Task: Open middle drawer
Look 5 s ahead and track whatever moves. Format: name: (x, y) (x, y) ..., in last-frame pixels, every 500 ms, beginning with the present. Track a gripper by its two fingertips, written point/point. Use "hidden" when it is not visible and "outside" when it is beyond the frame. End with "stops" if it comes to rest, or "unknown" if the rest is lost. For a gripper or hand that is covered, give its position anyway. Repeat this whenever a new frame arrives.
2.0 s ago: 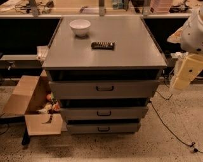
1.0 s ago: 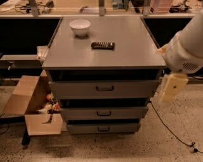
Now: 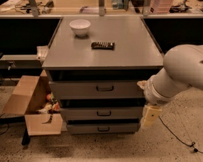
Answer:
gripper: (137, 83)/(144, 128) (137, 89)/(144, 130) (136, 95)/(145, 132) (134, 101)/(143, 135) (133, 101)/(141, 135) (132, 103)/(140, 134) (131, 105)/(139, 134) (132, 104)/(138, 132) (130, 103)/(136, 130) (129, 104)/(133, 129) (129, 105)/(130, 123)

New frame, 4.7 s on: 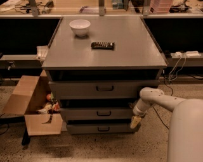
grey drawer with black handle: (104, 109) (104, 110) (104, 113) (104, 113) (104, 113) (104, 114) (104, 114) (104, 114) (104, 115) (104, 115) (104, 117)
gripper: (129, 104)/(132, 128) (129, 106)/(129, 121) (128, 110)/(129, 121) (128, 111)/(129, 121) (128, 112)/(129, 121) (128, 111)/(130, 124) (128, 105)/(134, 133) (128, 107)/(134, 134) (127, 111)/(133, 137) (127, 115)/(132, 137) (128, 118)/(128, 130)

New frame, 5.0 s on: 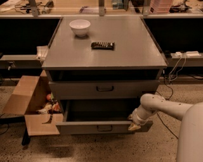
grey drawer with black handle: (104, 117) (105, 118) (105, 118) (105, 119) (105, 119) (105, 119) (105, 119) (105, 119) (105, 119) (105, 121) (105, 123)
gripper: (128, 118)/(128, 130) (127, 122)/(129, 132) (127, 123)/(129, 133) (127, 123)/(129, 133) (127, 124)/(128, 133) (127, 124)/(128, 134) (126, 121)/(131, 141) (126, 119)/(135, 149) (125, 121)/(135, 152) (126, 125)/(132, 148) (127, 131)/(130, 145)

